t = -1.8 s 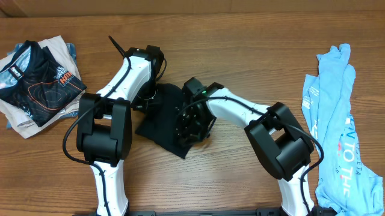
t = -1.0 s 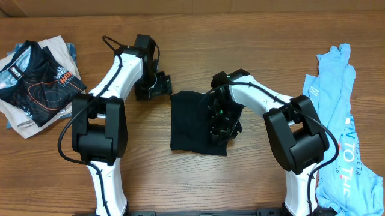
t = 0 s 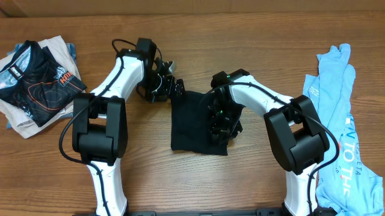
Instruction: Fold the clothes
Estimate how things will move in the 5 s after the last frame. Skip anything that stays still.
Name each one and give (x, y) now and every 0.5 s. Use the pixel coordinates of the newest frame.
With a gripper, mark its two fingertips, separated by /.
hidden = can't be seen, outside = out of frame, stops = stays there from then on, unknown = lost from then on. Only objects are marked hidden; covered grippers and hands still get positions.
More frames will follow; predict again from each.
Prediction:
folded black garment: (200, 123) (200, 124) (174, 108) (131, 87) (86, 73) (49, 63) (44, 75) (39, 81) stops
robot's left gripper: (167, 100)/(187, 97) (183, 104)/(191, 103) (169, 101)/(170, 101) (109, 60)/(110, 60) (52, 50)/(53, 50) (20, 54)/(21, 54) (5, 71)/(6, 70) outside/(3, 78) outside/(13, 53) (69, 43)/(101, 35) (93, 72)/(124, 65)
robot's right gripper: (212, 142)/(221, 142) (212, 142)/(221, 142) (215, 132)/(223, 132) (238, 101)/(247, 102) (242, 101)/(251, 101) (242, 101)/(252, 102) (242, 101)/(252, 102) (242, 101)/(252, 102) (239, 97)/(251, 98) (225, 68)/(251, 70) (251, 52)/(280, 56)

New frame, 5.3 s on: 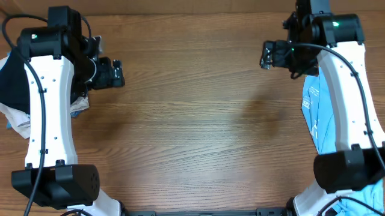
robot's left gripper: (94, 90)/(125, 84) (103, 90)/(139, 93) (89, 128)/(127, 131) (99, 130)/(134, 133) (103, 130)/(137, 134) (106, 131)/(139, 135) (109, 132)/(141, 136) (109, 133)/(141, 137) (109, 133)/(141, 137) (103, 130)/(137, 134) (97, 139)/(133, 141)
robot's right gripper: (263, 66)/(295, 70) (274, 80)/(308, 82) (277, 125)/(310, 126) (276, 131)/(310, 132) (276, 136)/(310, 137) (273, 133)/(305, 129) (268, 124)/(301, 117) stops

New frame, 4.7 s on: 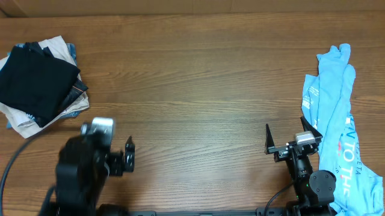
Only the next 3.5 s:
robot's left gripper: (93, 135)/(130, 138) (102, 133)/(136, 135) (106, 126)/(139, 128) stops

